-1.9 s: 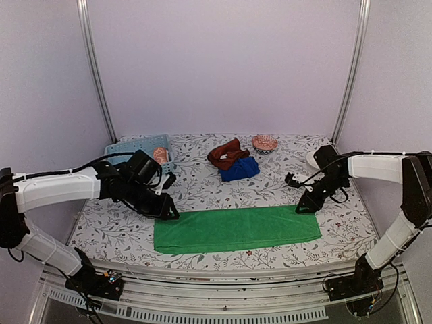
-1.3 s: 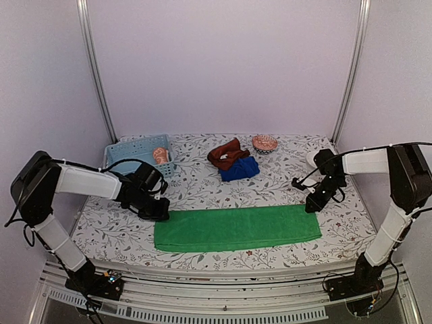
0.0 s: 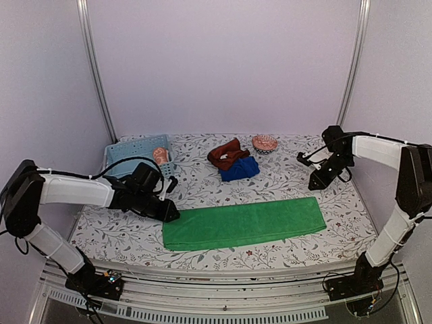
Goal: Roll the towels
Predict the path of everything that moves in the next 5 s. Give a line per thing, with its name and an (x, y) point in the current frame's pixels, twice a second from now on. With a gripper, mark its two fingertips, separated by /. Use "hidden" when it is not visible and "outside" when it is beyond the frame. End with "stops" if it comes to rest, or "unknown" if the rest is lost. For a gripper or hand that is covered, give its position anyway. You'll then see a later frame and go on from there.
green towel: (244, 224) (245, 224) (248, 225) (248, 225) (248, 225) (251, 224) (265, 221) (266, 220) (257, 221) (248, 222) (243, 223)
robot's left gripper: (175, 216)/(180, 217) (180, 235)/(183, 236) (188, 234)/(191, 236) (188, 224)/(191, 225) (182, 222)/(186, 223) (176, 219)/(180, 221) (170, 215)/(175, 216) (168, 216)/(173, 218) (171, 226)/(176, 227) (179, 229)/(183, 229) (193, 230)/(198, 231)
robot's right gripper: (310, 189)/(312, 186) (317, 225)/(319, 223) (334, 224)/(335, 222) (329, 193)/(334, 190) (319, 210)/(323, 208) (321, 210)/(322, 210) (344, 201)/(345, 201) (323, 197)/(323, 197) (292, 205)/(292, 205) (253, 208)/(254, 208) (227, 216)/(227, 216)

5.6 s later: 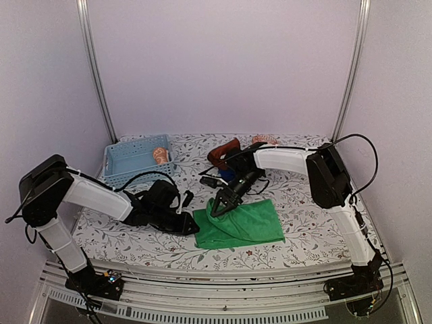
robot's left gripper: (195, 231)/(199, 231) (190, 232)/(194, 232) (186, 219)/(195, 218) (214, 203)/(222, 208) (218, 209)/(224, 217) (220, 214)/(221, 216) (211, 217)/(211, 217) (196, 230)/(198, 238) (198, 191)/(207, 197) (186, 209)/(195, 210) (194, 210)/(196, 210)
robot's right gripper: (213, 216)/(213, 216) (207, 216)/(210, 217) (236, 189)/(239, 187) (260, 217)/(262, 213) (258, 214)/(260, 210) (258, 214)/(260, 210) (258, 214)/(260, 210) (258, 214)/(260, 210) (265, 180)/(271, 170) (266, 205)/(270, 195) (263, 210)/(266, 203)

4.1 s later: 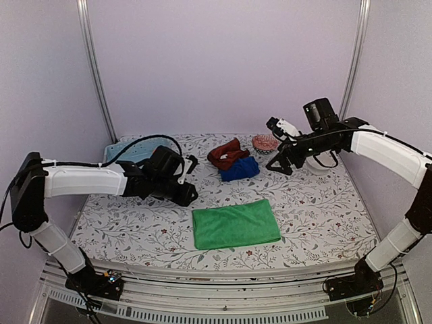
robot's left gripper: (187, 193)/(197, 197) (188, 210)/(196, 212) (195, 208)/(195, 208) (191, 202)/(191, 202) (184, 196)/(191, 198) (203, 214)/(205, 215) (201, 216)/(203, 216) (202, 195)/(207, 196) (201, 223)/(206, 224) (223, 202)/(228, 203) (217, 183)/(225, 187)
robot's right gripper: (266, 168)/(278, 151) (265, 208)/(268, 199) (263, 212)/(266, 206) (263, 207)/(268, 202) (264, 200)/(270, 193) (262, 222)/(263, 218) (265, 239)/(266, 235) (260, 230)/(259, 224) (264, 227)/(265, 223) (264, 244)/(264, 239) (264, 207)/(266, 201)

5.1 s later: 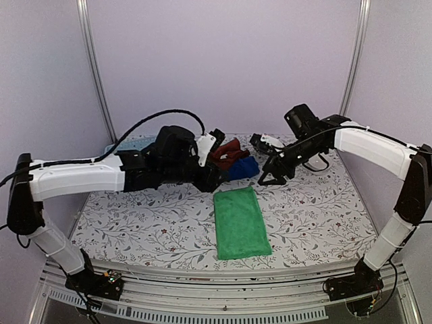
green towel: (241, 223) (241, 224) (246, 214) (246, 211) (246, 211) (246, 211) (246, 211) (247, 212) (248, 213) (250, 217) (248, 219)
robot's left gripper: (214, 167)/(227, 175) (201, 187)/(223, 198) (182, 174)/(208, 179) (201, 175)/(215, 185) (214, 199)/(221, 210) (221, 211)/(228, 224) (234, 228)/(237, 244) (243, 235)/(244, 246) (244, 240)/(244, 242) (248, 248)/(248, 249) (245, 247)/(245, 248)
robot's right gripper: (260, 183)/(264, 171) (245, 190)/(249, 185) (253, 193)/(258, 190) (264, 190)/(267, 185) (265, 236)/(265, 230) (265, 242)/(265, 235) (266, 244)/(265, 235) (268, 245)/(267, 236) (275, 234)/(275, 226) (285, 235)/(284, 223) (270, 252)/(268, 240)

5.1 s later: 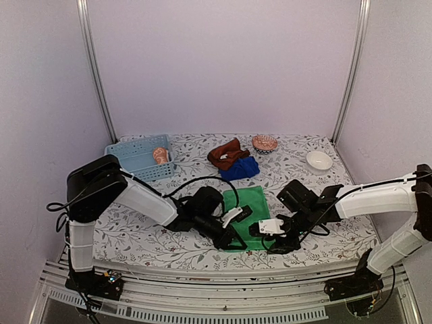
green towel: (248, 219) (247, 219) (247, 219) (246, 219) (246, 218) (246, 218) (246, 218) (246, 217) (251, 227) stops
robot's left gripper: (245, 247)/(245, 248) (244, 248)/(244, 248) (243, 245)/(243, 245) (240, 243)/(241, 244) (226, 226)/(230, 231) (242, 240)/(243, 253) (245, 240)/(245, 250) (246, 242)/(246, 243) (253, 254)/(253, 255) (252, 251)/(252, 251) (250, 251)/(251, 251)
robot's right gripper: (268, 253)/(266, 241) (264, 248)/(263, 243) (265, 243)/(265, 242) (264, 242)/(264, 242) (263, 241)/(263, 241) (263, 241)/(263, 241) (263, 242)/(263, 242) (264, 239)/(265, 239) (285, 210)/(285, 205) (274, 252)/(272, 243) (262, 255)/(260, 246)

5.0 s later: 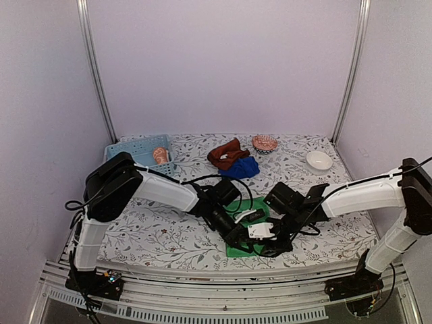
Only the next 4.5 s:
robot's left gripper: (250, 251)/(251, 251) (241, 250)/(243, 252) (211, 236)/(215, 243) (243, 241)/(244, 251) (242, 244)/(242, 254) (243, 245)/(243, 256) (244, 248)/(244, 253) (250, 255)/(250, 259) (251, 252)/(251, 254) (248, 252)/(249, 253)
robot's right gripper: (261, 255)/(259, 246) (256, 253)/(256, 252) (255, 249)/(255, 248) (256, 248)/(256, 248) (256, 248)/(256, 248) (256, 248)/(256, 248) (259, 240)/(259, 239) (286, 202)/(284, 196) (288, 242)/(285, 230) (268, 256)/(265, 243)

